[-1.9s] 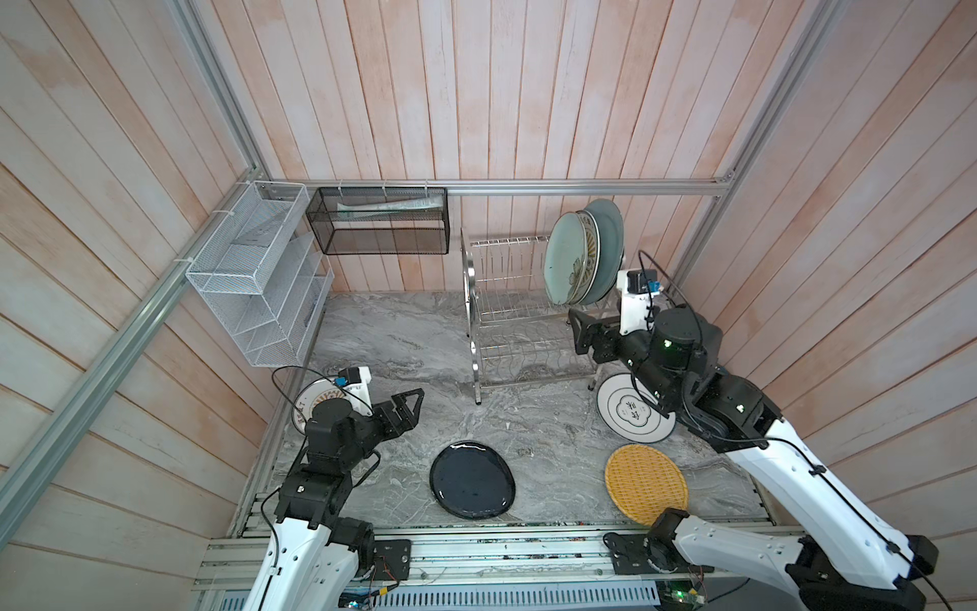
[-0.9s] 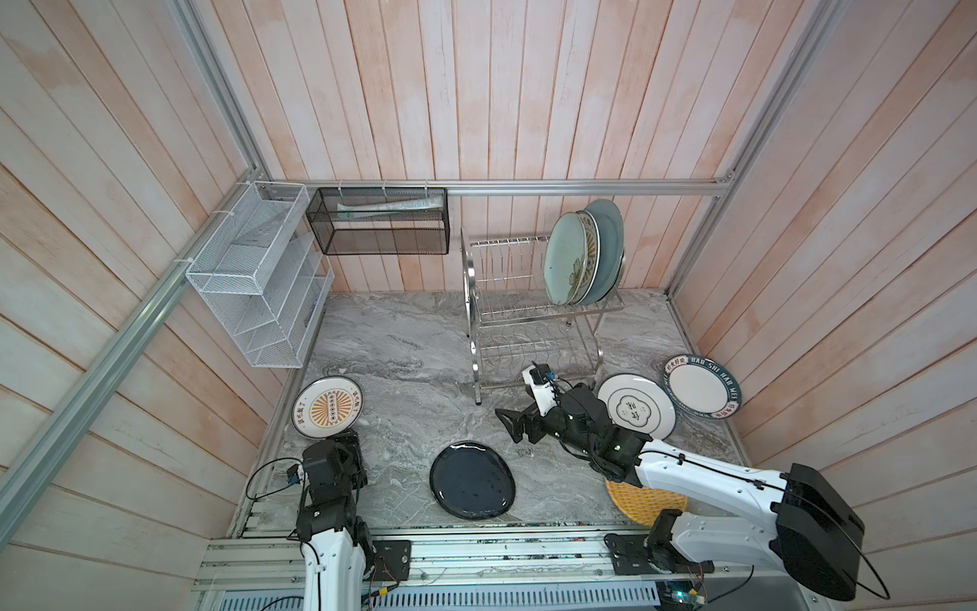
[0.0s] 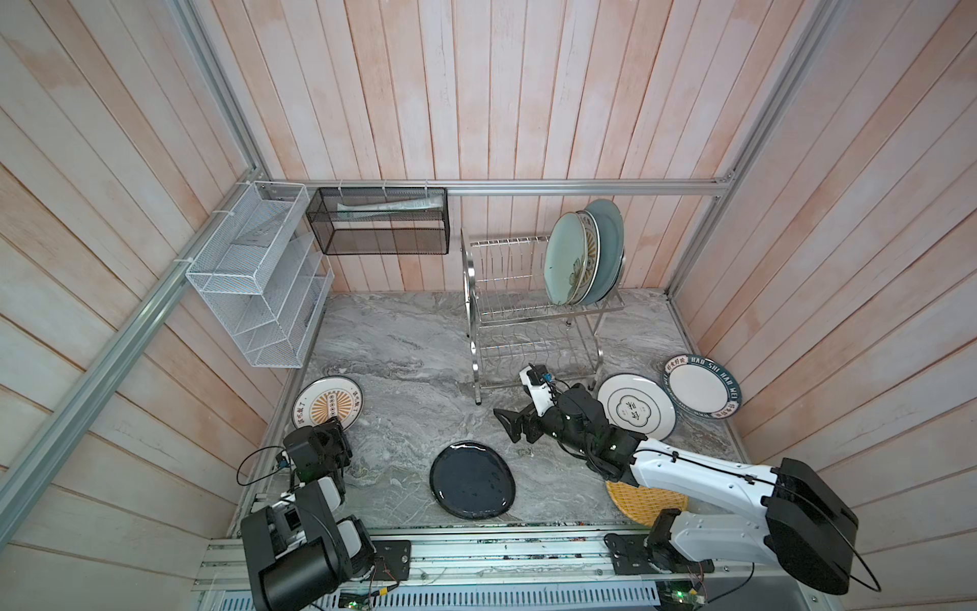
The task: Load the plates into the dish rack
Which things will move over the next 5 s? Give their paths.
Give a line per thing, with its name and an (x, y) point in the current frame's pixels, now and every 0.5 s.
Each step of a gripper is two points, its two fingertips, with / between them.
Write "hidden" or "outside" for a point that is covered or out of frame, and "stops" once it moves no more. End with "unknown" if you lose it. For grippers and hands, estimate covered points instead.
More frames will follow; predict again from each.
white plate with orange sunburst: (327, 405) (327, 400) (350, 388) (399, 356) (482, 375) (527, 385) (530, 390) (529, 392) (532, 379) (551, 327) (564, 237)
left gripper: (337, 422)/(333, 417) (336, 425)/(331, 422) (351, 417)/(347, 414) (386, 383)/(383, 380) (454, 393)/(451, 390) (495, 395)/(492, 392) (498, 399)/(495, 396) (499, 399)/(495, 396) (496, 393)/(487, 389) (463, 382)/(433, 373) (440, 393)/(405, 389)
right gripper: (493, 409)/(513, 412) (493, 409)/(513, 412) (493, 409)/(513, 412) (507, 397)/(528, 400) (546, 382)/(567, 379) (557, 391)/(569, 384) (559, 390)/(562, 387) (562, 391)/(565, 388) (567, 382)/(570, 379) (592, 335)/(595, 331) (596, 248)/(599, 246)

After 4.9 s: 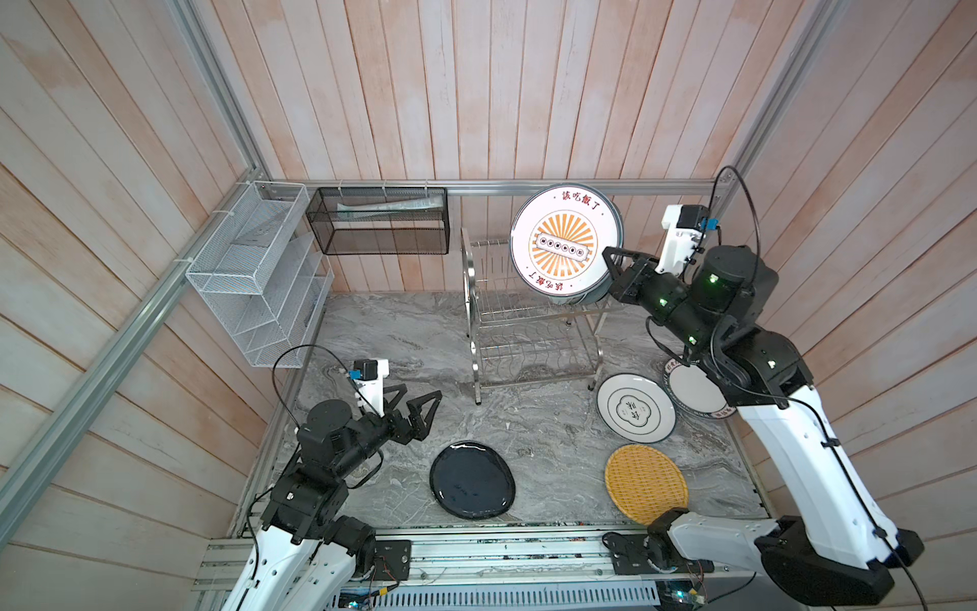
white plate with orange sunburst: (566, 241) (553, 221) (552, 236) (551, 248) (549, 255) (547, 257) (547, 257) (548, 257) (547, 258) (550, 264) (554, 264)
right gripper: (603, 252)/(606, 249) (568, 234)/(572, 232) (557, 245)/(562, 244) (549, 254)/(554, 253) (545, 260)/(549, 258) (543, 260)/(548, 258) (543, 261)/(548, 259) (542, 261)/(548, 260) (539, 263)/(547, 262) (537, 268)/(551, 268) (543, 265)/(560, 266)

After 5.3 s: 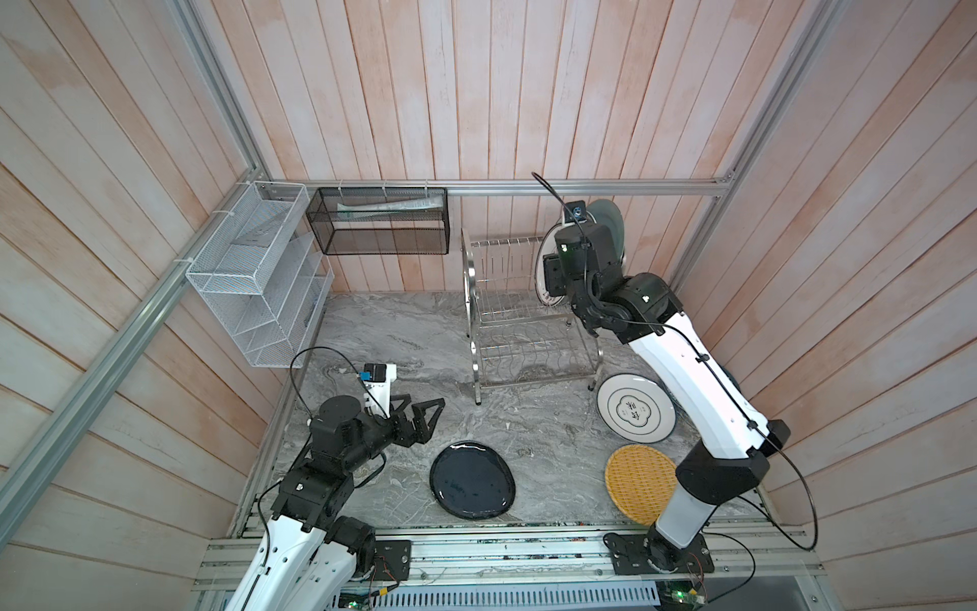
black plate: (472, 480) (472, 480) (472, 480) (473, 480) (497, 475) (511, 467) (516, 461) (514, 445) (514, 431) stops
left gripper: (444, 400)/(411, 397) (442, 420)/(420, 420) (440, 463)/(426, 452) (453, 477)/(444, 469) (473, 474)/(466, 468) (484, 467)/(479, 462) (484, 464)/(481, 460) (478, 449)/(475, 445) (474, 436)/(472, 432) (477, 433)/(476, 428) (479, 431)/(478, 425)
right gripper: (547, 263)/(565, 264) (569, 312)/(588, 316) (560, 376)/(582, 377) (548, 386)/(572, 390) (545, 389)/(571, 390) (546, 394)/(571, 393) (545, 399)/(572, 396) (544, 402)/(569, 396) (543, 406)/(563, 399) (546, 408)/(553, 403) (549, 408)/(552, 404)

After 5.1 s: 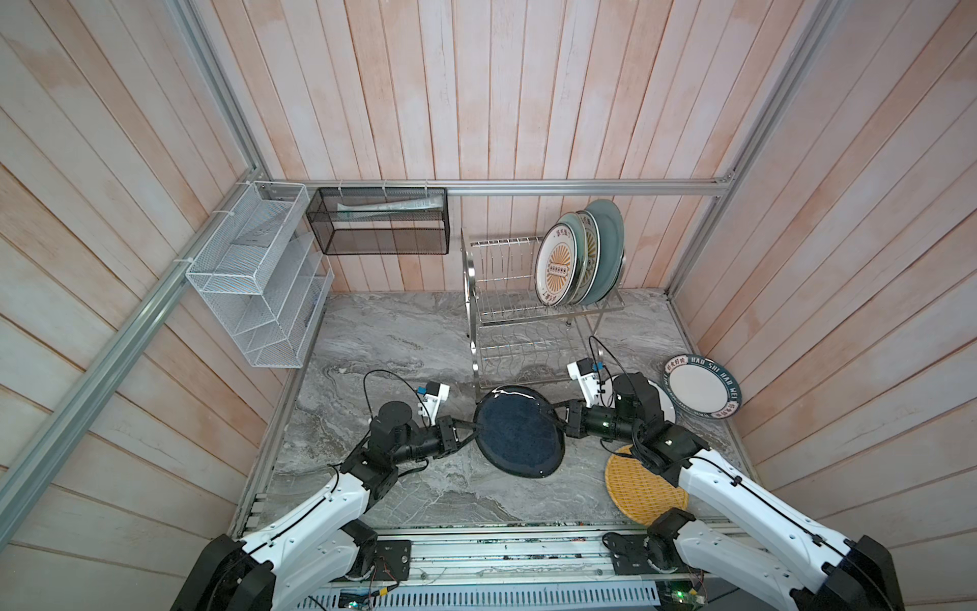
black plate: (519, 431) (524, 429) (525, 345) (539, 232) (543, 243) (543, 250) (538, 258) (536, 262) stops
left gripper: (479, 431)/(478, 425) (482, 408)/(476, 402) (456, 399)/(432, 383) (447, 415)/(417, 397) (446, 422)/(417, 402) stops
right gripper: (550, 408)/(553, 405) (553, 408)/(556, 403) (569, 328)/(574, 324) (576, 223)/(580, 220) (558, 240)/(563, 239) (547, 250)/(552, 249) (538, 256)/(542, 254) (533, 259)/(537, 257) stops

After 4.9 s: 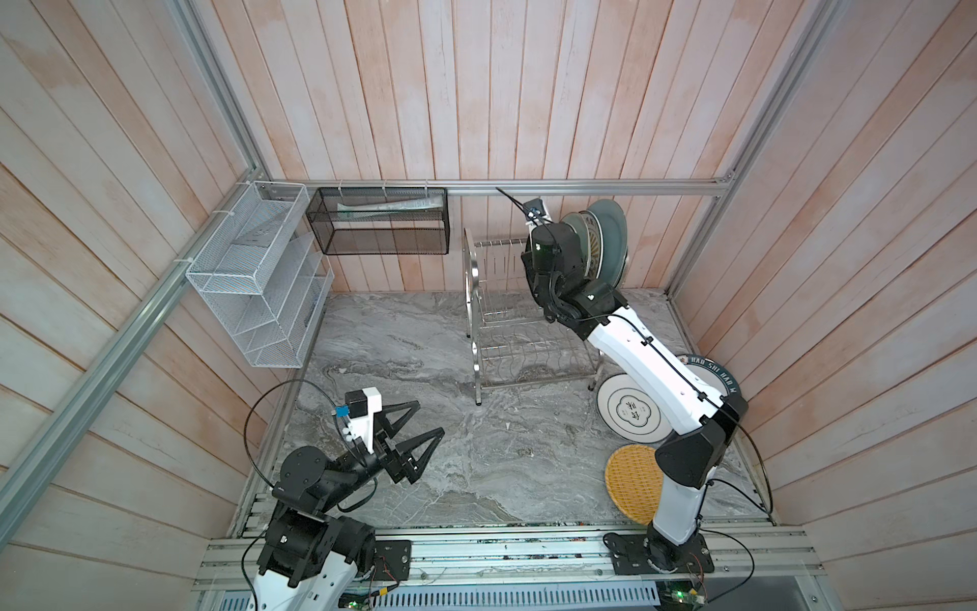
right gripper: (533, 263)/(537, 261) (537, 264)/(542, 263) (540, 266)/(545, 264) (539, 264)/(551, 263) (536, 257)/(557, 257) (578, 263)/(599, 267) (641, 292)/(659, 300) (673, 372)/(689, 369) (693, 404)/(701, 397) (695, 409)/(697, 397) (695, 413)/(693, 400)

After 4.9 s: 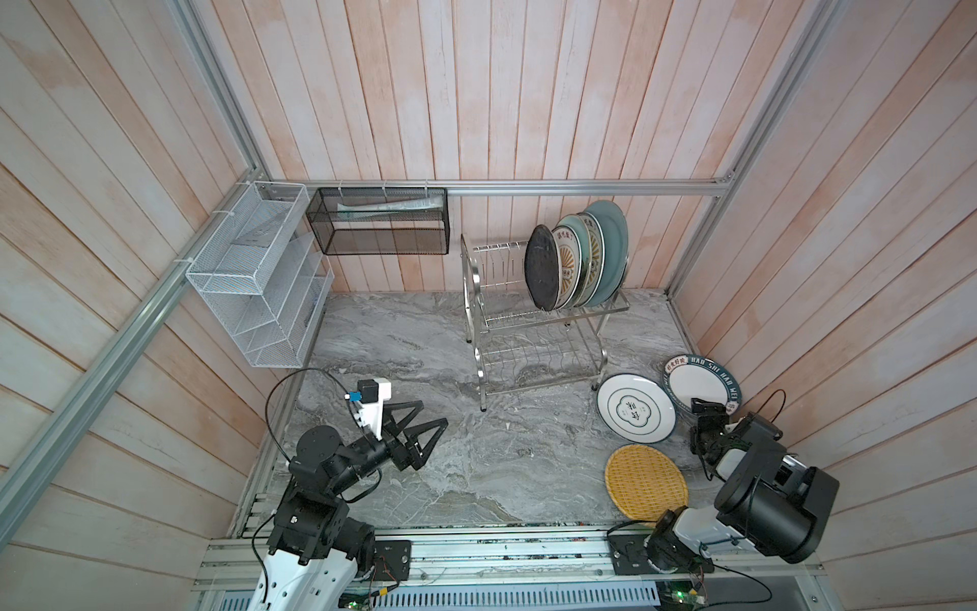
white plate with green lettered rim: (701, 385) (700, 383) (699, 380) (699, 380) (699, 380) (699, 380) (699, 380) (706, 371) (716, 355) (728, 333) (687, 335)
right gripper: (695, 412)/(693, 399) (696, 414)/(693, 402) (698, 410)/(697, 398) (698, 405)/(698, 391) (696, 409)/(695, 396) (698, 411)/(699, 396) (699, 412)/(699, 406) (706, 404)/(706, 399) (714, 390)/(714, 384) (727, 376)/(727, 370) (701, 374)/(702, 368)

